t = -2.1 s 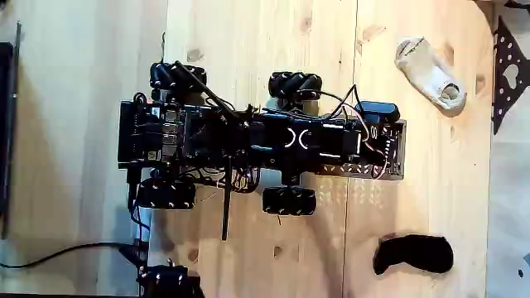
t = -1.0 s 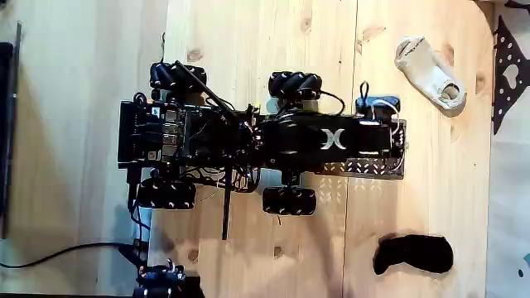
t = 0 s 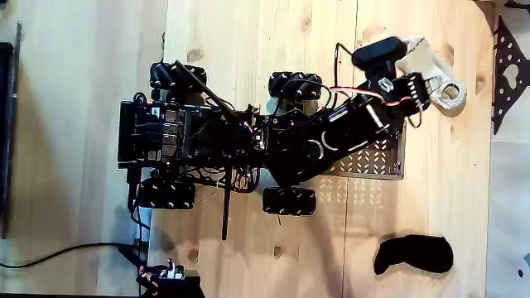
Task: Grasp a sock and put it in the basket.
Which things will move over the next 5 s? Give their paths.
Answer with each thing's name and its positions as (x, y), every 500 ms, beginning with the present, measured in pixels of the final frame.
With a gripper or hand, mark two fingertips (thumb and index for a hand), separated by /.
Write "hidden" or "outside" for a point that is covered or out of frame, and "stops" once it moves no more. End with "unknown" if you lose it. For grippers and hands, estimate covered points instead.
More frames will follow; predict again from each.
human hand: outside outside outside outside outside outside outside outside (30, 12)/(61, 50) (46, 10)/(75, 48) (62, 9)/(89, 46)
gripper: (421, 77)/(399, 84) (428, 48)/(405, 56) (427, 40)/(405, 49) (427, 22)/(405, 33) (432, 17)/(404, 31) (432, 21)/(394, 39) (449, 51)/(412, 70) (435, 64)/(401, 78) (416, 65)/(386, 83) (402, 67)/(375, 86) (387, 70)/(364, 90)

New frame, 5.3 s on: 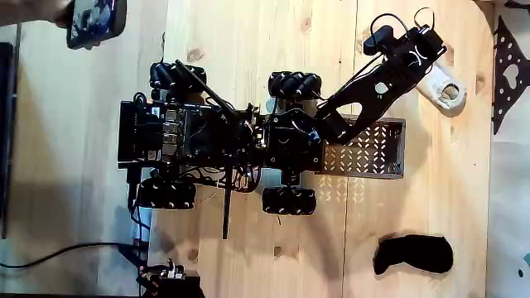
white sock: (429, 75) (428, 73) (425, 70) (425, 70) (423, 70) (425, 70) hidden hidden hidden (499, 97) (464, 151)
human hand: (71, 8)/(98, 45) (79, 10)/(104, 42) (81, 7)/(103, 47) (76, 7)/(98, 49) (77, 9)/(96, 50) (73, 9)/(96, 45) (62, 11)/(86, 49) (50, 14)/(73, 56) (38, 17)/(60, 63) (18, 23)/(33, 17) (33, 30)/(54, 23)
gripper: (386, 73)/(362, 93) (387, 67)/(364, 89) (387, 57)/(374, 70) (396, 50)/(371, 73) (400, 30)/(372, 59) (400, 46)/(372, 68) (395, 51)/(383, 61) (413, 53)/(412, 54) (459, 36)/(459, 37) (509, 75)/(508, 75) (489, 136)/(489, 136)

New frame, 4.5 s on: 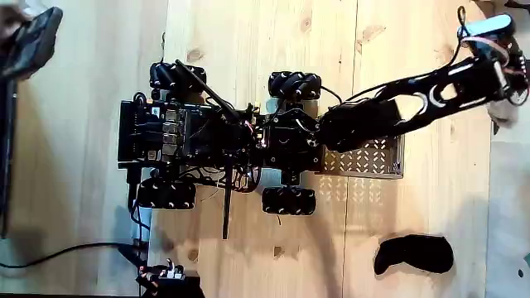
white sock: (499, 97) (464, 151) (418, 161) (406, 159) (387, 160) (381, 162) (384, 164) stops
human hand: (18, 23)/(33, 17) (33, 30)/(54, 23) (43, 58)/(64, 65) (36, 103)/(61, 113) (34, 112)/(57, 123) (41, 123)/(64, 133) (46, 134)/(67, 144) (51, 154)/(71, 163) (66, 163)/(84, 171) (60, 169)/(79, 178) (41, 174)/(61, 184)
gripper: (509, 75)/(508, 75) (489, 136)/(489, 136) (438, 158)/(438, 158) (429, 151)/(429, 151) (405, 149)/(405, 149) (398, 155)/(381, 155) (407, 157)/(379, 158) (454, 143)/(454, 143) (445, 152)/(444, 152) (406, 157)/(405, 157) (385, 165)/(384, 165)

